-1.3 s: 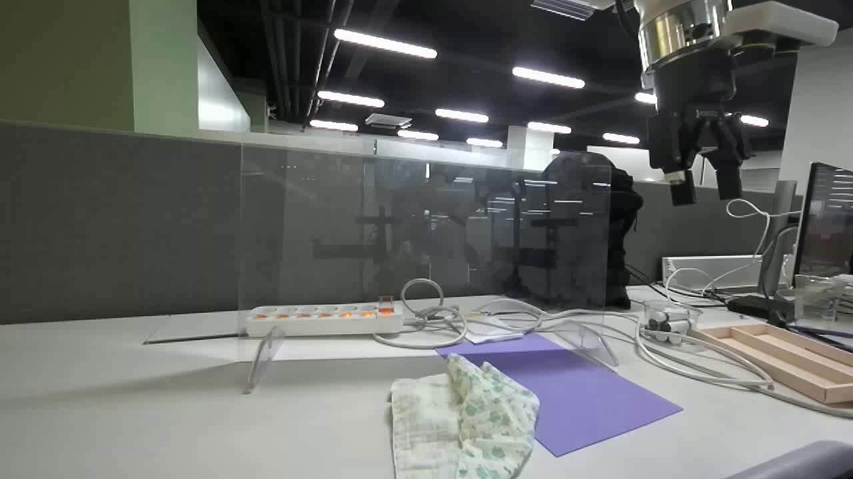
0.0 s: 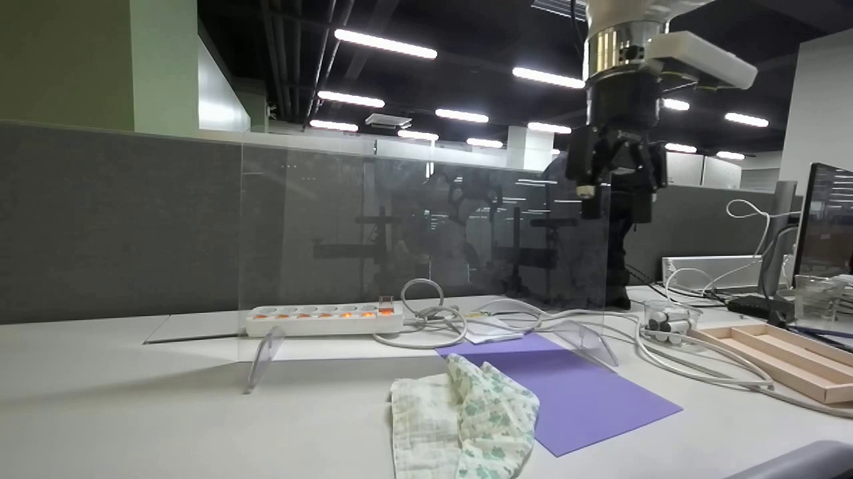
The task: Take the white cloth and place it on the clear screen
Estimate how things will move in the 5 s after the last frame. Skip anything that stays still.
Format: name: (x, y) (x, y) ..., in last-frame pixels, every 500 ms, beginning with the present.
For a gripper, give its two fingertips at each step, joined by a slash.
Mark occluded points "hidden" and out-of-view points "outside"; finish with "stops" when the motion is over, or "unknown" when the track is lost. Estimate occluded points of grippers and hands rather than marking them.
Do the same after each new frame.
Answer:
white cloth with green pattern: (461, 422) (461, 422) (461, 422) (461, 422) (461, 422) (461, 422) (461, 422) (459, 420) (437, 404) (410, 371) (413, 340)
gripper: (639, 222)/(594, 219) (558, 251)/(514, 257) (550, 265)/(506, 273) (513, 292)/(471, 301) (496, 322)/(456, 335) (485, 352)/(445, 366) (465, 369)/(445, 376) (448, 365)/(447, 366) (419, 321)/(419, 322) (418, 240)/(417, 240) (417, 184)/(417, 184)

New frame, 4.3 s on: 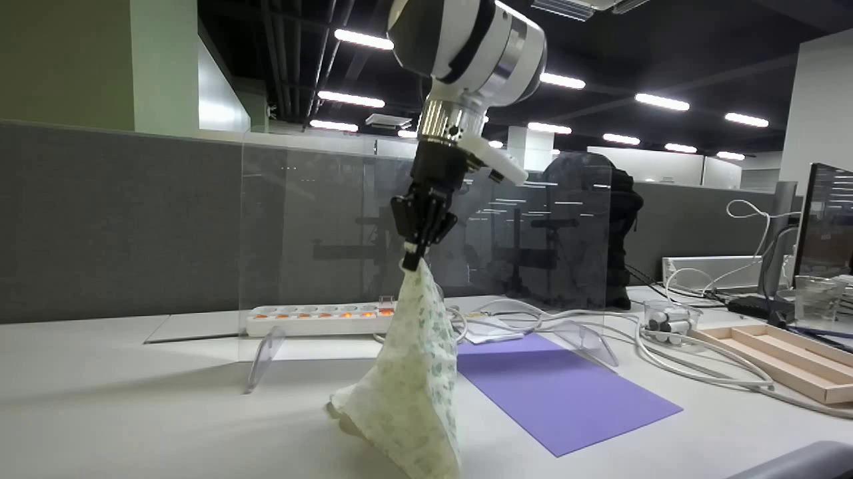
white cloth with green pattern: (409, 382) (412, 351) (414, 319) (396, 259) (388, 207) (396, 169) (411, 157) (430, 170) (441, 186) stops
gripper: (411, 271)/(411, 271) (416, 178)/(416, 178) (416, 192)/(415, 192) (392, 135)/(392, 135) (383, 66)/(382, 66) (404, 25)/(404, 25) (410, 37)/(410, 37) (436, 62)/(435, 62) (428, 96)/(428, 96) (426, 118)/(426, 118) (435, 139)/(434, 139)

